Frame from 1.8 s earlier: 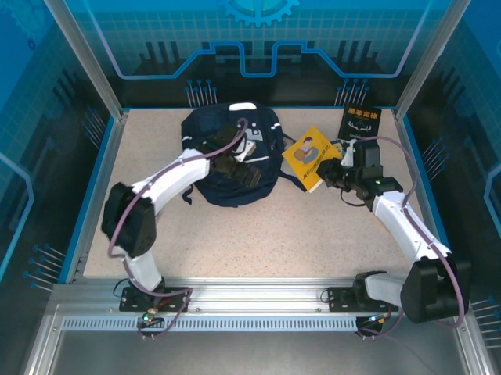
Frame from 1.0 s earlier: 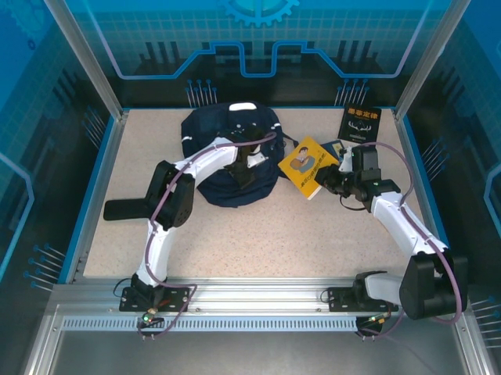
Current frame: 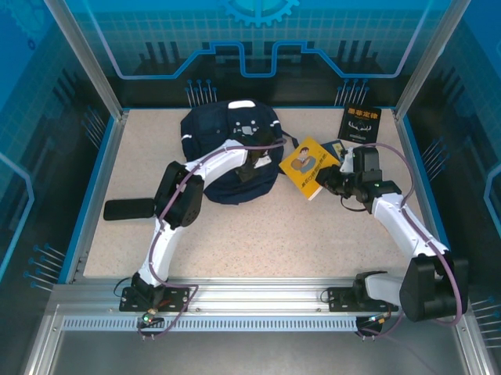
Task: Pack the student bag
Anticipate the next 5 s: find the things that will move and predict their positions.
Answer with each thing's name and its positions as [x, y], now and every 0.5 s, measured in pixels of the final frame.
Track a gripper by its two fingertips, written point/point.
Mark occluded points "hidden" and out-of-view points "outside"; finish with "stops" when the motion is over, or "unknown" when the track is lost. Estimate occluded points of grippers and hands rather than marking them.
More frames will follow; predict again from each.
navy blue backpack: [232, 152] [231, 149] [241, 157] [247, 157] [253, 164] [256, 168] [254, 169] [250, 169] [228, 171] [218, 172] [218, 172]
yellow book: [310, 168] [312, 167] [312, 170] [295, 187] [274, 175] [261, 163] [257, 160] [257, 161] hidden hidden hidden
robot's left gripper: [236, 167]/[241, 177] [241, 164]/[241, 165] [250, 149]/[251, 150] [255, 144]/[256, 145] [254, 140]/[255, 141] [256, 143]/[257, 144] [255, 143]/[256, 144] [255, 148]/[256, 149] [229, 167]/[230, 167] [207, 176]/[237, 178] [214, 176]/[243, 174]
robot's right gripper: [317, 177]/[319, 179] [319, 177]/[321, 179] [320, 181]/[323, 183] [306, 196]/[308, 198] [281, 180]/[282, 183] [272, 174]/[274, 176] [257, 161]/[259, 164] [269, 168]/[274, 179] [306, 181]/[317, 191] [305, 160]/[326, 171] [309, 158]/[330, 170]

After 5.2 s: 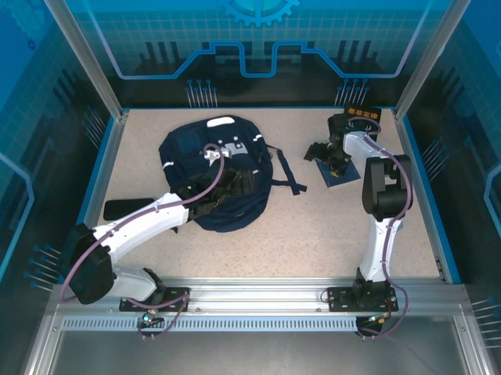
blue book with yellow label: [334, 163] [322, 193] [307, 208] [303, 212] [303, 215] [302, 220] [301, 224] [301, 224] [300, 223] [300, 223] [304, 220]
robot's left gripper: [218, 178]/[246, 176] [219, 180]/[248, 177] [229, 185]/[256, 183] [255, 195]/[278, 193] [275, 206]/[291, 204] [280, 216]/[291, 215] [281, 216]/[290, 215] [281, 216]/[288, 215] [281, 216]/[288, 215] [281, 215]/[288, 215] [274, 205]/[288, 204]
robot's right gripper: [309, 162]/[331, 173] [301, 188]/[321, 202] [284, 200]/[306, 213] [308, 191]/[327, 196] [313, 206]/[323, 209] [314, 224]/[322, 227] [312, 225]/[322, 229] [309, 220]/[320, 222] [308, 215]/[316, 217] [311, 215]/[315, 216] [315, 214]/[316, 214]

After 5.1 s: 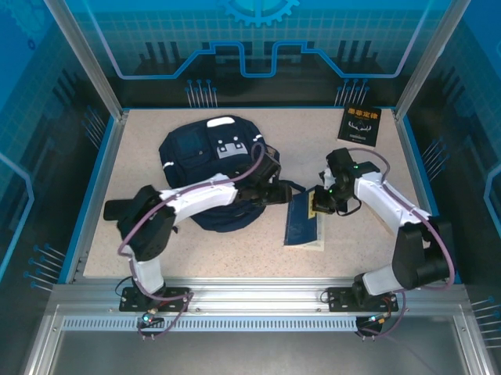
blue book with yellow label: [305, 220] [293, 194] [282, 187] [281, 185] [256, 166] [245, 157] [243, 155] [240, 153] [277, 154] [300, 157] [303, 162]
robot's left gripper: [270, 200]/[287, 198] [259, 198]/[278, 191] [270, 189]/[281, 182] [271, 183]/[273, 182] [245, 165]/[246, 164] [232, 151]/[232, 149] [235, 151]/[235, 149] [234, 157]/[235, 153] [221, 180]/[242, 167] [217, 188]/[243, 194] [223, 187]/[241, 199]
robot's right gripper: [315, 210]/[315, 210] [304, 187]/[304, 187] [297, 182]/[297, 182] [299, 180]/[300, 180] [287, 170]/[300, 183] [265, 161]/[271, 182] [254, 158]/[255, 176] [258, 165]/[259, 168] [293, 166]/[294, 168] [313, 167]/[314, 168] [314, 170]/[315, 171]

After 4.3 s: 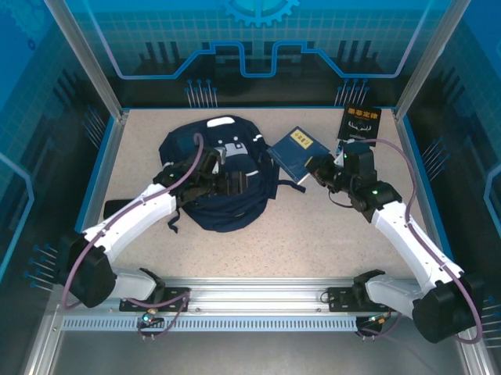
navy blue backpack: [218, 172] [218, 172] [218, 172] [215, 170] [218, 170] [224, 173] [233, 178] [233, 179] [234, 179] [233, 180] [227, 184]
blue book with yellow label: [299, 155] [302, 160] [305, 165] [307, 167] [294, 176] [271, 192] [254, 176] [247, 173] [240, 172] [235, 178] hidden
robot's left gripper: [216, 183]/[242, 183] [223, 190]/[245, 203] [224, 186]/[239, 199] [227, 185]/[231, 189] [227, 161]/[228, 162] [232, 155]/[233, 155] [234, 153]/[235, 153] [235, 153]/[236, 154] [235, 154]/[236, 154] [234, 156]/[235, 156] [230, 183]/[241, 186]
robot's right gripper: [308, 164]/[309, 165] [315, 170]/[316, 171] [314, 170]/[315, 172] [315, 175]/[316, 176] [315, 181]/[316, 183] [284, 199]/[285, 200] [263, 183]/[264, 184] [248, 180]/[250, 182] [235, 177]/[242, 185] [255, 187]/[264, 195] [295, 178]/[312, 186]

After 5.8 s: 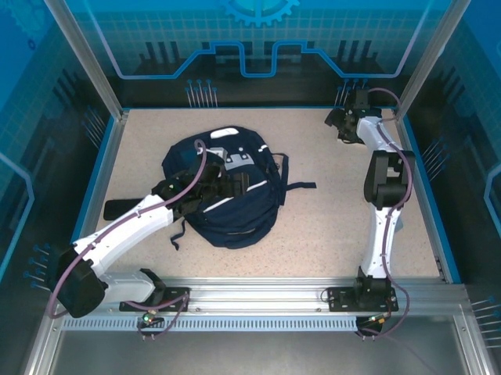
black book with antlers: [359, 125] [355, 136] [350, 147] [346, 158] [338, 175] [329, 192] [321, 209] [319, 212] [316, 217] stops
robot's left gripper: [214, 179]/[242, 179] [213, 179]/[241, 179] [213, 180]/[241, 180] [216, 182]/[243, 183] [221, 185]/[248, 185] [233, 186]/[259, 186] [276, 202]/[300, 203] [291, 212]/[309, 211] [291, 215]/[303, 215] stops
robot's right gripper: [330, 123]/[346, 133] [334, 125]/[351, 138] [335, 133]/[350, 146] [322, 160]/[338, 174] [302, 204]/[320, 218] [305, 200]/[327, 208] [328, 200]/[347, 207] [328, 207]/[341, 213] [323, 218]/[337, 225] [322, 219]/[335, 225] [322, 211]/[333, 216]

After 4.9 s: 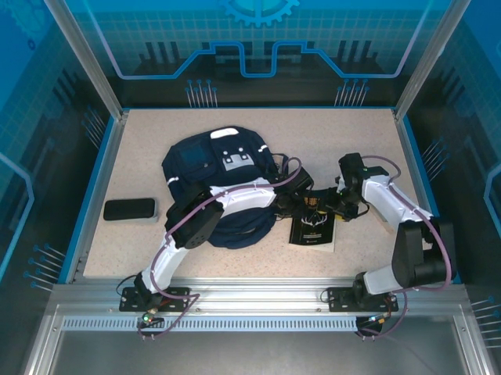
black book with antlers: [313, 219] [313, 219] [324, 210] [305, 193] [273, 180] [257, 192] [258, 198] [258, 198] [259, 197] [260, 196] [259, 186]
robot's left gripper: [292, 216]/[300, 216] [292, 216]/[300, 216] [291, 194]/[305, 195] [238, 183]/[262, 178] [235, 185]/[253, 175] [215, 194]/[233, 180] [222, 203]/[237, 192] [234, 201]/[245, 193] [242, 198]/[249, 192] [248, 195]/[252, 190] [248, 189]/[250, 186]
robot's right gripper: [321, 212]/[333, 217] [327, 214]/[331, 216] [336, 206]/[336, 206] [325, 187]/[325, 187] [287, 176]/[287, 176] [267, 183]/[268, 183] [271, 188]/[281, 189] [271, 194]/[279, 196] [271, 195]/[278, 196] [270, 195]/[277, 197] [281, 180]/[296, 187]

